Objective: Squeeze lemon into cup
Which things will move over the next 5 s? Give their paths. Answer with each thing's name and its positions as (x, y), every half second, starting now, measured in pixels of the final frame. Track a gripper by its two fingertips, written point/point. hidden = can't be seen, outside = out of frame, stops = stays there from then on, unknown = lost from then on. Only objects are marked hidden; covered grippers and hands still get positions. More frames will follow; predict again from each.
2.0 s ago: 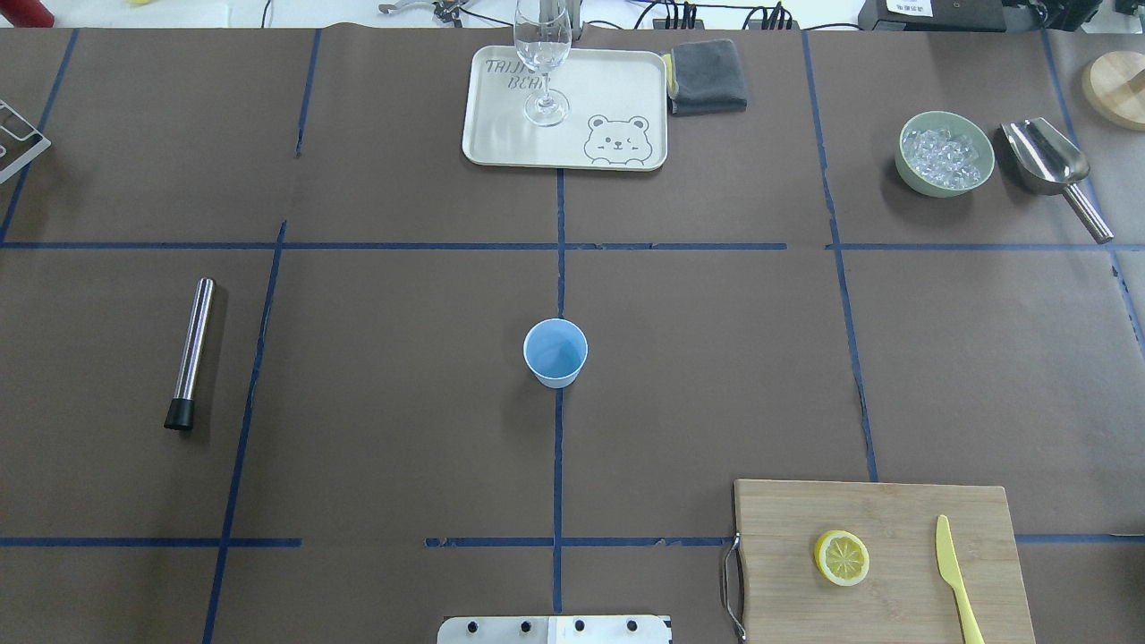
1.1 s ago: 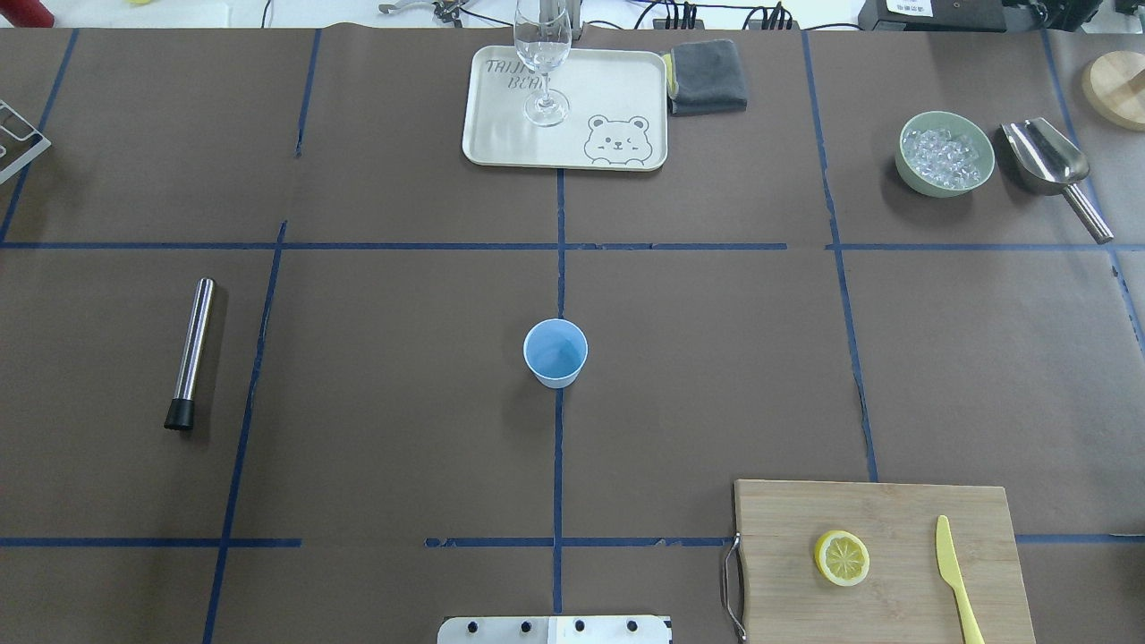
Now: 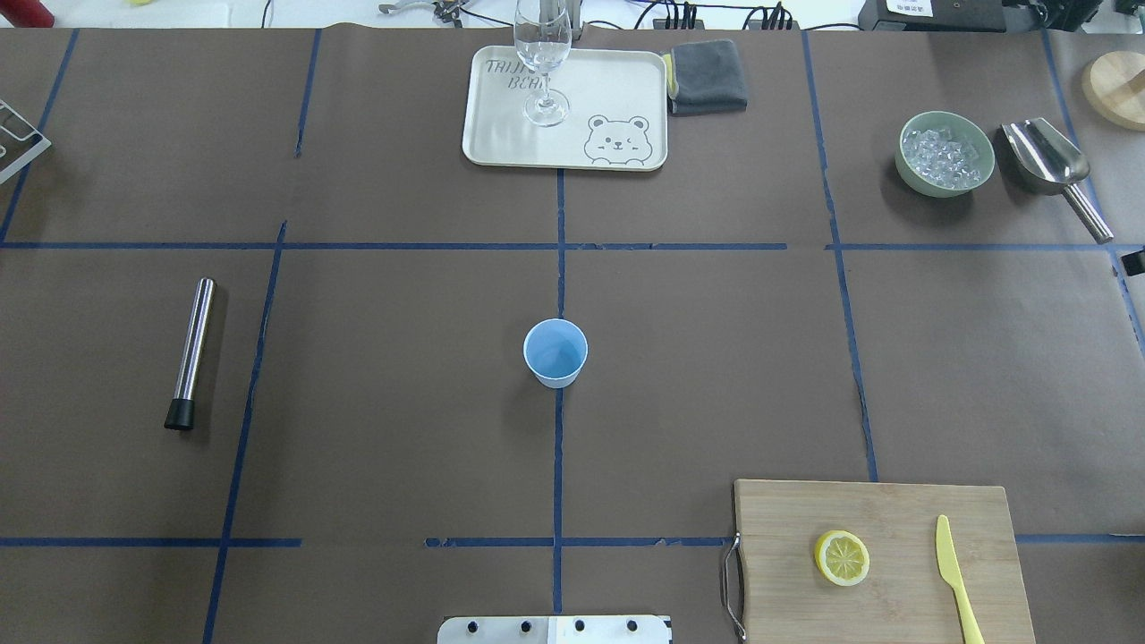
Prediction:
robot's right gripper: (1123, 270)/outside (973, 360)/(1049, 350) (848, 465)/(925, 459) (807, 532)/(882, 522) (806, 550)/(880, 540) (801, 554)/(875, 544) (797, 551)/(869, 541) (799, 545)/(869, 535) (800, 551)/(871, 541) (804, 562)/(872, 551) (808, 562)/(871, 552)

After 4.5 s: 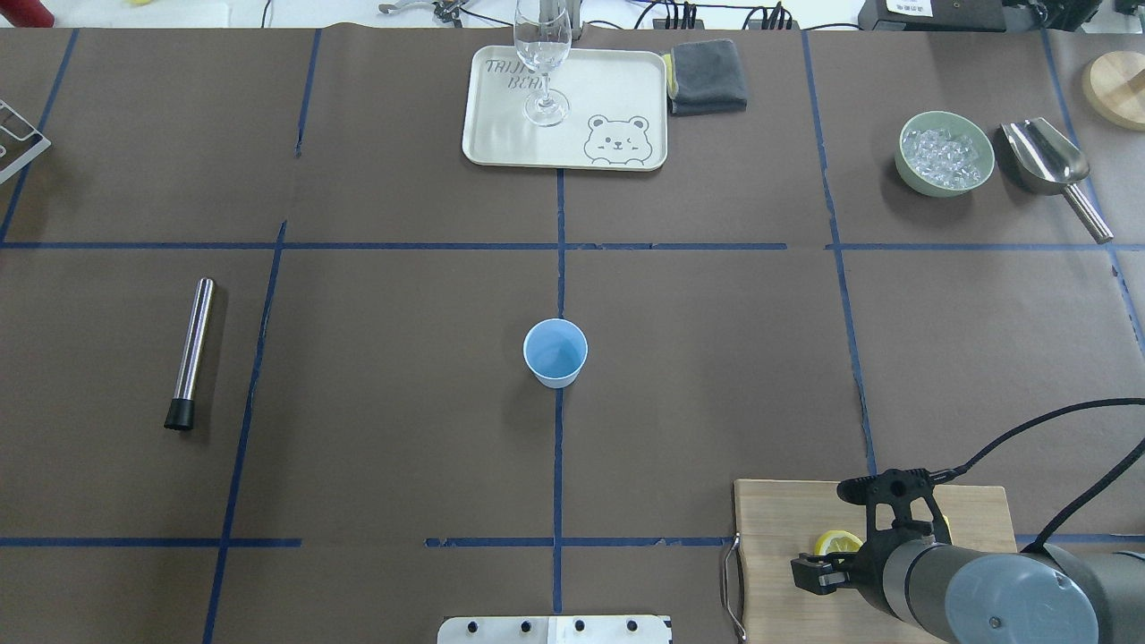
lemon slice: (843, 558) (843, 558) (841, 556) (838, 552) (823, 544) (788, 528) (703, 499) hidden hidden hidden (553, 348)
robot's right gripper: (803, 562)/(872, 550) (808, 562)/(870, 552) (814, 561)/(868, 552) (816, 559)/(863, 551) (816, 554)/(846, 549) (776, 539)/(806, 535) (673, 497)/(707, 495) (579, 402)/(615, 404) (537, 356)/(565, 359) (539, 338)/(565, 340) (540, 332)/(566, 333)

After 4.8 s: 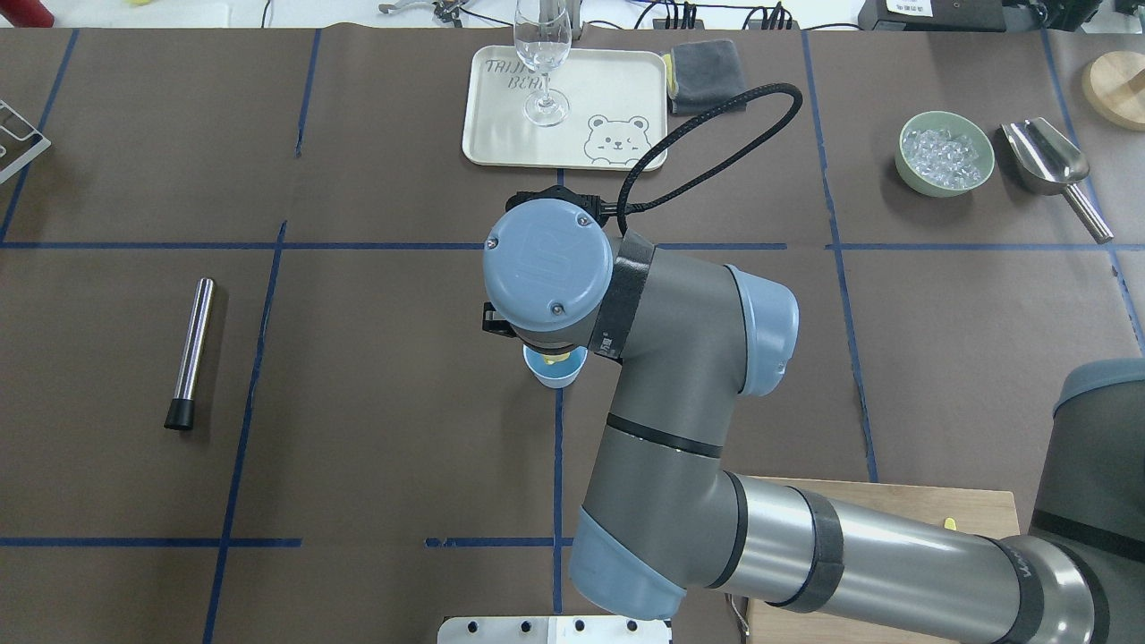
robot's left gripper: outside outside outside outside outside outside outside outside outside outside/(35, 212) (44, 129)/(105, 156)
robot's right gripper: (541, 333)/(567, 335) (536, 331)/(561, 332) (527, 331)/(560, 333) (504, 331)/(580, 335) (534, 312)/(611, 310) (715, 253)/(788, 233) (956, 238)/(1028, 208) outside outside outside outside

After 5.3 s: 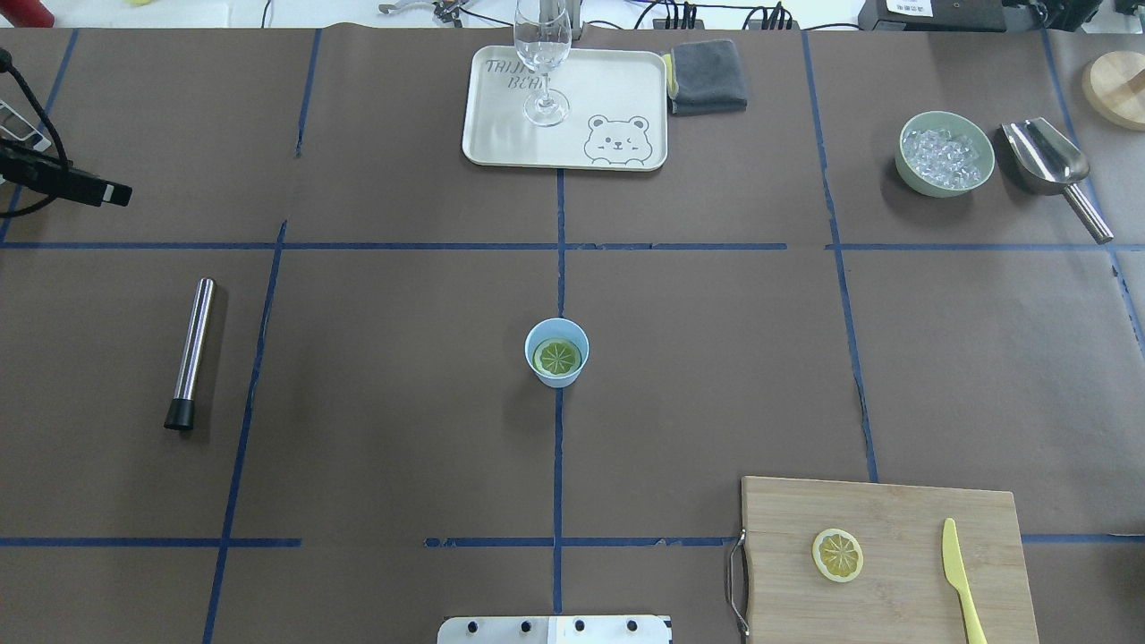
steel muddler with black tip: (190, 354) (190, 354) (190, 354) (190, 354) (190, 354) (190, 354) (203, 345) (271, 296) (346, 208) (440, 186) (505, 221)
robot's left gripper: (72, 171)/(127, 196) (109, 238)/(169, 246) (135, 269)/(187, 275) (168, 293)/(219, 298) (181, 294)/(225, 299) (206, 298)/(226, 300) (216, 289)/(235, 292) (294, 228)/(312, 233) (369, 132)/(385, 141) (446, 90)/(461, 102) (505, 141)/(521, 156)

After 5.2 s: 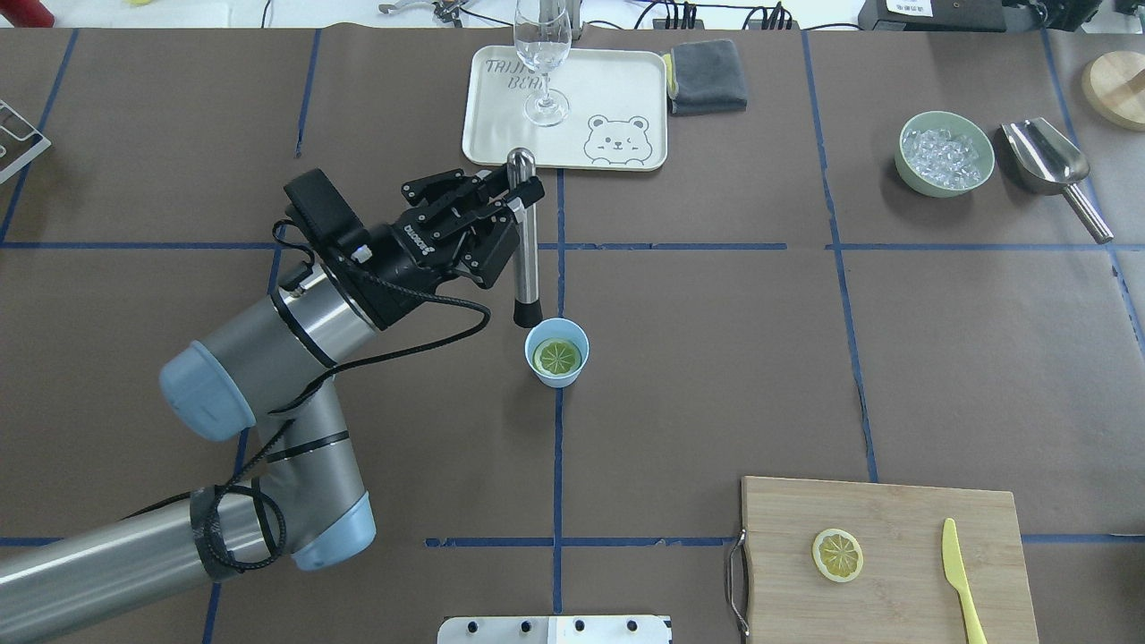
steel muddler with black tip: (524, 238) (543, 263) (561, 287) (555, 303) (567, 299) (575, 279) (570, 256) (468, 276) (330, 305) (212, 332) (171, 349)
robot's left gripper: (526, 166)/(542, 181) (549, 204)/(566, 219) (569, 221)/(585, 236) (565, 243)/(581, 257) (576, 245)/(593, 260) (603, 191)/(622, 208) (601, 175)/(622, 192) (507, 210)/(525, 224) (369, 236)/(387, 247) (226, 269)/(246, 278) (182, 285)/(205, 289)

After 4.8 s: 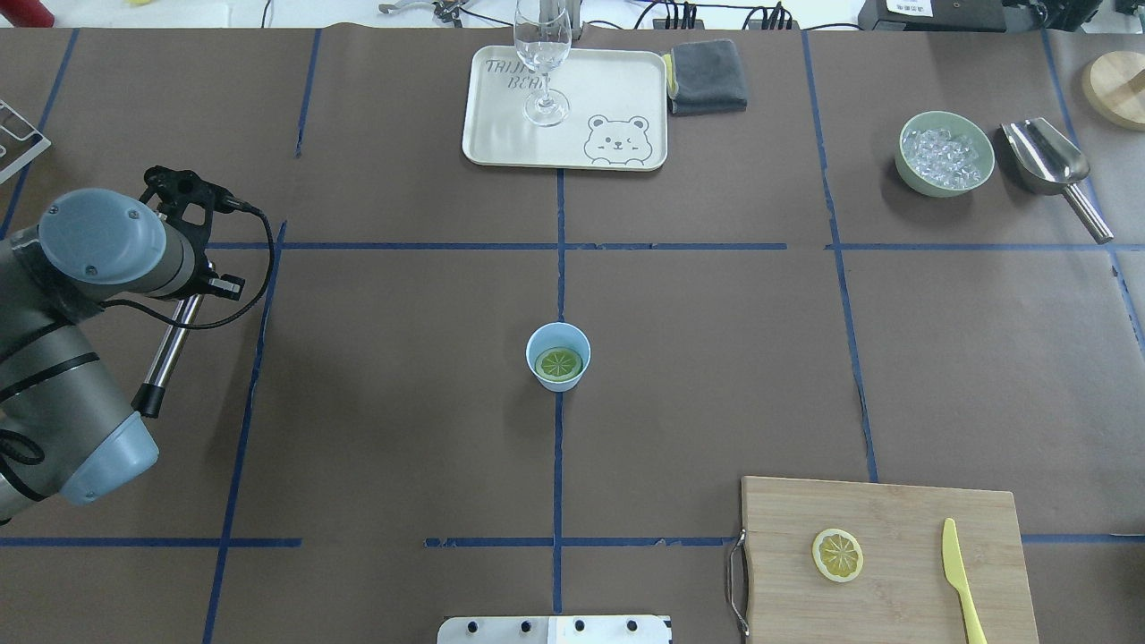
robot's left gripper: (192, 278)/(213, 285) (179, 290)/(201, 294) (172, 291)/(212, 298) (153, 262)/(225, 282) outside/(71, 210) outside outside outside outside stops

